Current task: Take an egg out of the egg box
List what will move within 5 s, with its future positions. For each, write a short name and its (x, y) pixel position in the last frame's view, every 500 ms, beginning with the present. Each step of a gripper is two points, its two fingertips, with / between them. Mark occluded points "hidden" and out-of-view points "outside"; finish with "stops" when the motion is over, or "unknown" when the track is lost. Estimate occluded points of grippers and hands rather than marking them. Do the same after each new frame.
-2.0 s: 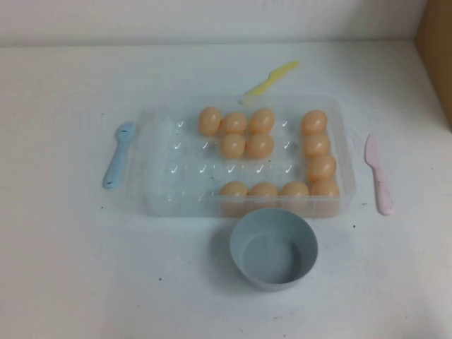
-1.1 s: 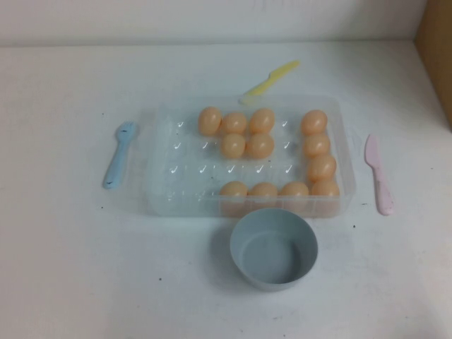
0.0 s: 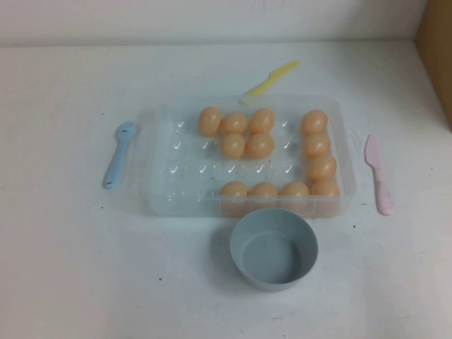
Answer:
robot's right gripper: outside outside outside (425, 204)/(425, 204) (361, 153)/(361, 153) (303, 146)/(320, 135) (304, 160)/(326, 147) (306, 165)/(329, 153) (309, 174)/(332, 162) (310, 175)/(330, 160) (313, 166)/(326, 146)

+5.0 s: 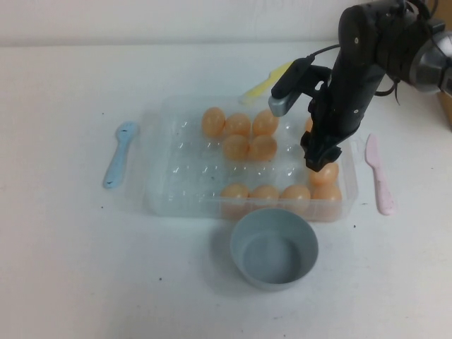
light brown egg: (323, 172) (323, 172) (322, 176) (324, 175) (325, 154) (298, 162) (260, 227) (265, 250) (270, 271) stops
robot's right gripper: (313, 165)/(327, 145) (317, 173)/(324, 150) (330, 192)/(335, 169) (318, 185)/(323, 165) (317, 183)/(324, 165) (261, 136)/(272, 116) (263, 255)/(271, 234) (256, 252)/(272, 221) (287, 198)/(288, 198) (386, 210)/(386, 210) outside

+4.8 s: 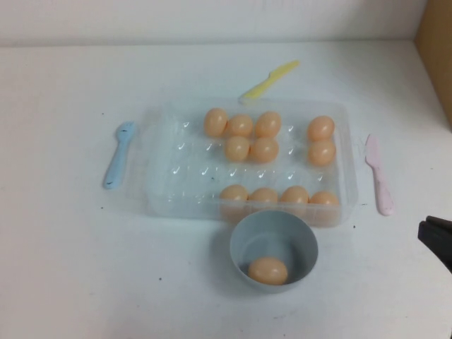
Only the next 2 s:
robot's right gripper: (423, 230)/(423, 230) outside outside outside outside

